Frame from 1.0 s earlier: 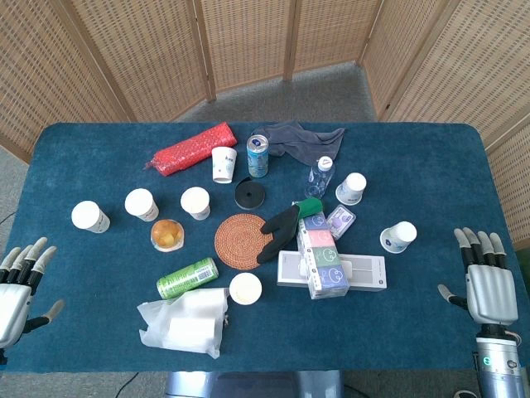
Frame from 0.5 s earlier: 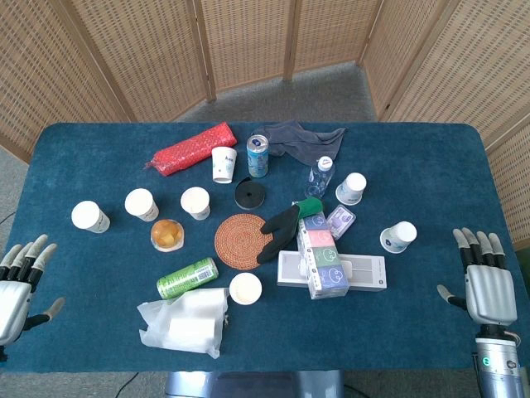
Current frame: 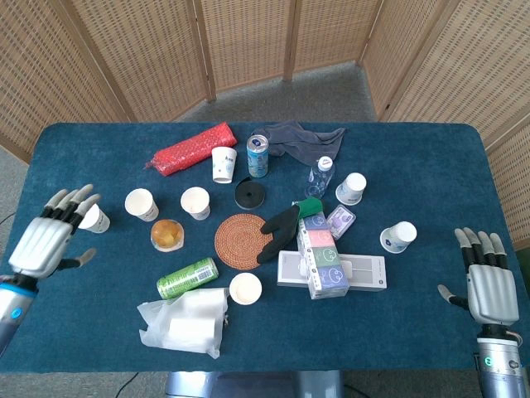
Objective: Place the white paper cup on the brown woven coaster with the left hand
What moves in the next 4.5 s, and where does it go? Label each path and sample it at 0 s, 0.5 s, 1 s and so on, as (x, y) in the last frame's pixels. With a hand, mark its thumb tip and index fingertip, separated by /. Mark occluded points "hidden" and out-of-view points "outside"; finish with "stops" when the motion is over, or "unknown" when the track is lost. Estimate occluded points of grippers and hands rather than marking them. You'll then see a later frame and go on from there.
white paper cup: (196, 203) (196, 203) (197, 203) (198, 203) (199, 203) (222, 210) (241, 220) (244, 227) (248, 228) (249, 228)
left robot hand: (94, 250)/(99, 197) (150, 227)/(163, 179) (189, 216)/(204, 172) (199, 215)/(215, 173) (201, 213)/(215, 173) (223, 220)/(239, 178) (240, 230)/(259, 188) (244, 237)/(264, 196) (245, 241)/(267, 200) (245, 245)/(267, 203)
right robot hand: (440, 287)/(457, 231) (442, 286)/(461, 230) (444, 287)/(465, 229) (449, 285)/(472, 228) stops

